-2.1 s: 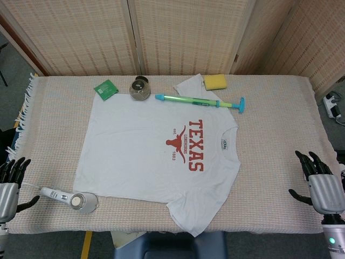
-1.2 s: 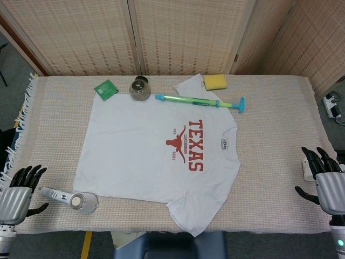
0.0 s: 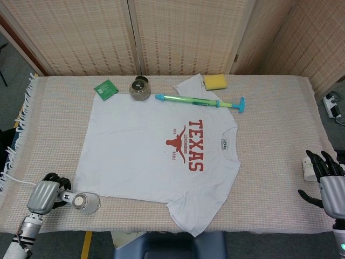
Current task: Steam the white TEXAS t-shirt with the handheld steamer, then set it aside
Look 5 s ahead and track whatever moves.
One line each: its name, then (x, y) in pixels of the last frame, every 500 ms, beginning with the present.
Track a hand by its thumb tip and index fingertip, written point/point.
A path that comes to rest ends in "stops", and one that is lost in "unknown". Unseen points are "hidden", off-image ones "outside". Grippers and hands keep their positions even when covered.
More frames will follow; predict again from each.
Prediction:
white handheld steamer: (75, 200) (77, 197) (76, 179) (100, 158) (121, 149) (128, 147) (126, 146) (123, 146) (109, 142) (105, 136) (131, 147)
left robot hand: (67, 202)/(70, 188) (68, 199)/(69, 187) (65, 181)/(65, 170) (91, 160)/(90, 148) (115, 149)/(115, 138) (122, 148)/(122, 137) (120, 147)/(120, 136) (118, 147)/(117, 137) (105, 145)/(102, 135) (101, 140)/(97, 130) (126, 149)/(126, 138)
right robot hand: (299, 190)/(306, 151) (294, 192)/(300, 152) (271, 201)/(266, 166) (236, 196)/(221, 179) (226, 198)/(211, 184) (222, 195)/(208, 181) (215, 200)/(205, 179) (205, 205)/(199, 178) (207, 206)/(200, 182) (210, 207)/(203, 183) (211, 204)/(204, 182)

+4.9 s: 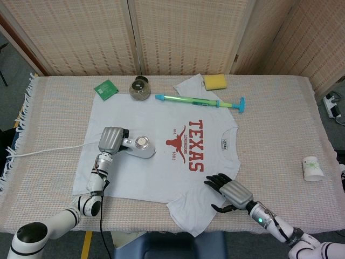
white handheld steamer: (132, 146) (124, 152) (114, 168) (118, 149) (111, 143) (85, 147) (84, 154) (100, 162) (84, 162) (60, 157) (47, 158)
left robot hand: (127, 148)/(127, 137) (119, 156)/(119, 145) (108, 170)/(109, 160) (111, 154)/(110, 143) (107, 149)/(105, 138) (79, 152)/(75, 141) (76, 156)/(75, 146) (92, 162)/(94, 152) (77, 164)/(77, 153) (53, 161)/(50, 150) (40, 163)/(35, 144)

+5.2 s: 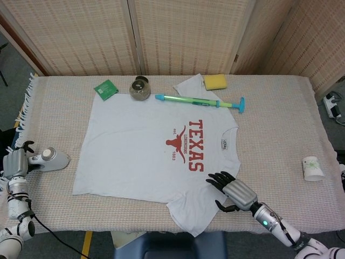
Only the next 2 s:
white handheld steamer: (45, 161) (53, 161) stops
left robot hand: (39, 166)/(33, 142) (49, 165)/(37, 133) (39, 167)/(26, 140) (28, 179)/(13, 154) (29, 195)/(18, 168)
right robot hand: (216, 201)/(206, 180) (217, 199)/(208, 178) (223, 195)/(213, 173) (250, 194)/(245, 161) (274, 200)/(275, 162)

